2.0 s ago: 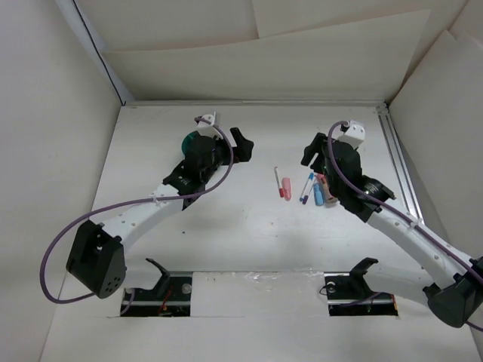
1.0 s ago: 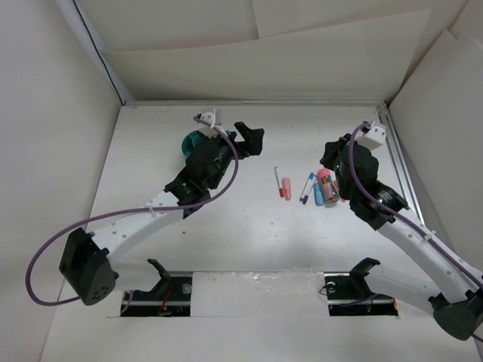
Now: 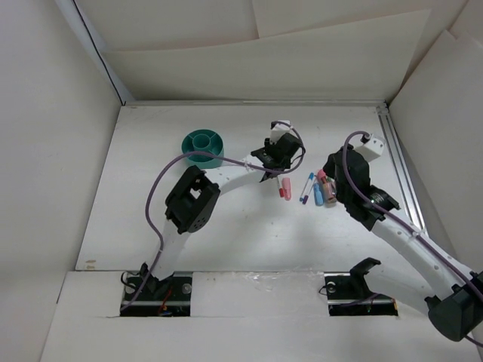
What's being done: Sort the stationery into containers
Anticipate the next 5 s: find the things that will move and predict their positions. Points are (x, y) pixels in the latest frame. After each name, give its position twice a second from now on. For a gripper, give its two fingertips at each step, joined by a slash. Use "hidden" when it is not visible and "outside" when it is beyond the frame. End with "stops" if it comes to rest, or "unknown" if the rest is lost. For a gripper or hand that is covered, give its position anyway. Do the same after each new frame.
red-capped white pen: (278, 182) (278, 182) (280, 182) (275, 178) (269, 161) hidden hidden hidden hidden hidden (200, 135)
robot's left gripper: (274, 159)/(282, 160) (270, 167)/(277, 167) (273, 169)/(278, 169) (274, 169)/(276, 169) (249, 123)/(252, 122) (180, 95)/(182, 93) (172, 104)/(174, 103) (185, 103)/(187, 102) (188, 108)/(190, 107) (191, 117)/(197, 115) (200, 107)/(206, 104)
robot's right gripper: (332, 155)/(334, 156) (340, 154)/(346, 157) (337, 156)/(342, 159) (337, 155)/(343, 158) (337, 154)/(342, 157) (333, 155)/(338, 158) stops

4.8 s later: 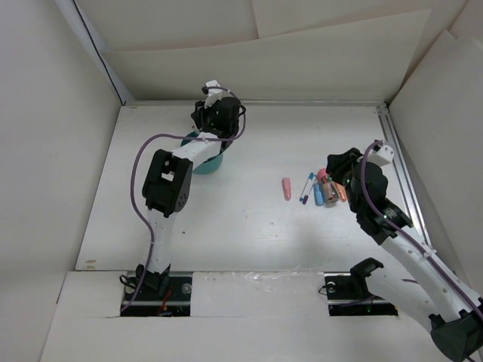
blue-capped white pen: (306, 187) (306, 187) (306, 187) (306, 187) (306, 187) (306, 186) (306, 186) hidden (232, 118) hidden hidden
robot's left gripper: (193, 115)/(199, 112) (236, 108)/(238, 108) (296, 167)/(300, 168) (313, 177)/(318, 178) (310, 175)/(314, 176) (310, 176)/(313, 178) (309, 176)/(313, 177) (305, 174)/(307, 175) (283, 126)/(285, 126) (201, 100)/(204, 99) (201, 109)/(204, 108)
robot's right gripper: (330, 155)/(337, 158) (337, 156)/(337, 156) (344, 159)/(348, 161) (356, 158)/(356, 158) (355, 160)/(355, 160) (354, 159)/(354, 159) (354, 159)/(354, 159) (352, 159)/(355, 161) (351, 159)/(354, 161) stops

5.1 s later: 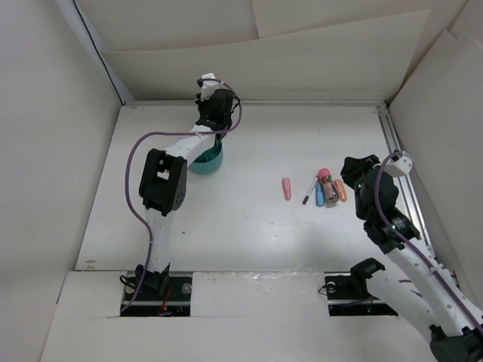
blue-capped white pen: hidden hidden (202, 123) hidden hidden (205, 134) stops
robot's left gripper: (199, 109)/(202, 108) (195, 108)/(198, 107) (197, 115)/(199, 115) (197, 120)/(203, 118) (202, 99)/(206, 98) (289, 137)/(291, 137) (308, 179)/(312, 181) (313, 182)/(317, 185) (311, 180)/(313, 181) (306, 178)/(312, 181) (311, 176)/(313, 177)
robot's right gripper: (348, 157)/(351, 159) (348, 158)/(351, 160) (348, 158)/(351, 160) (347, 158)/(350, 160) (347, 158)/(348, 160) (347, 164)/(349, 165) (353, 161)/(358, 166) stops

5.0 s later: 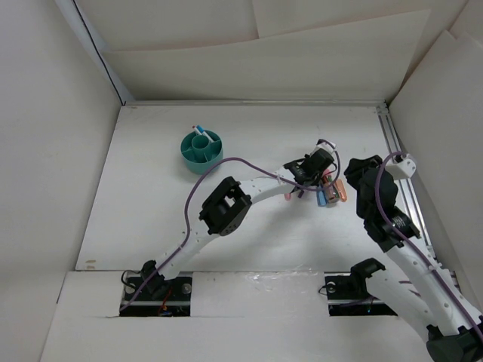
purple-capped white pen: (306, 185) (305, 176) hidden hidden hidden hidden hidden hidden (205, 134) stops
robot's left gripper: (311, 176)/(313, 177) (309, 164)/(312, 165) (235, 90)/(238, 90) (203, 96)/(206, 95) (200, 109)/(202, 109) (196, 117)/(199, 116) (197, 116)/(204, 115) (198, 101)/(205, 98) (262, 125)/(264, 125) (286, 184)/(292, 184) (286, 200)/(292, 201)
robot's right gripper: (353, 159)/(358, 163) (353, 159)/(357, 163) (351, 159)/(355, 163) (349, 159)/(353, 163) (349, 158)/(353, 162) (348, 158)/(353, 162) (348, 158)/(353, 161) (347, 157)/(352, 161) (343, 162)/(343, 162) (339, 161)/(344, 165) (341, 160)/(348, 164)

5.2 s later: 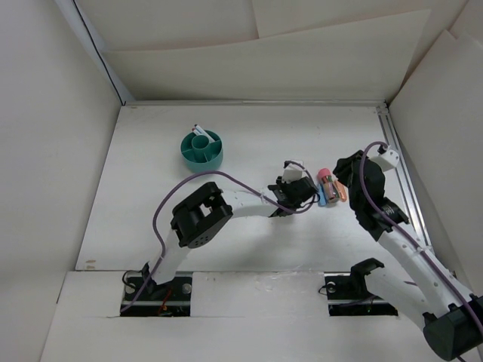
pink highlighter: hidden hidden hidden (213, 133) (193, 136) (188, 138) (187, 140) (189, 142) (189, 146) stops
robot's left gripper: (284, 197)/(291, 198) (285, 194)/(290, 194) (264, 175)/(270, 174) (199, 141)/(203, 138) (193, 141)/(196, 138) (187, 145)/(190, 141) (188, 144)/(190, 140) (189, 149)/(191, 145) (188, 149)/(190, 145) (185, 138)/(189, 131) (263, 146)/(266, 146)

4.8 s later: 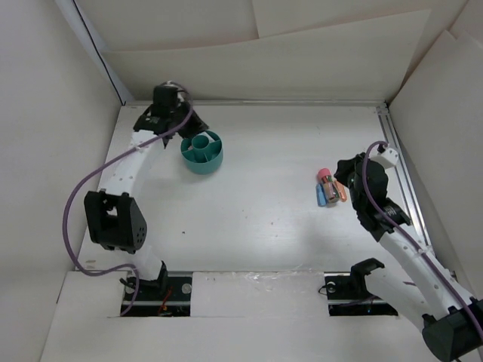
robot's left gripper: (206, 129)/(209, 128) (292, 189)/(297, 189) (317, 196)/(327, 198) (314, 199)/(323, 201) (318, 198)/(327, 200) (319, 196)/(325, 197) (301, 201)/(303, 201) (314, 189)/(324, 191) (323, 185)/(328, 186) (323, 184)/(328, 185) (317, 186)/(322, 187)
robot's right gripper: (340, 161)/(340, 161) (344, 168)/(351, 174) (356, 164)/(363, 170) (353, 161)/(360, 168) (352, 159)/(359, 166) (352, 158)/(359, 164) (351, 158)/(358, 164) (350, 158)/(358, 164) (352, 161)/(359, 167) (355, 164)/(362, 170) (374, 150)/(377, 152)

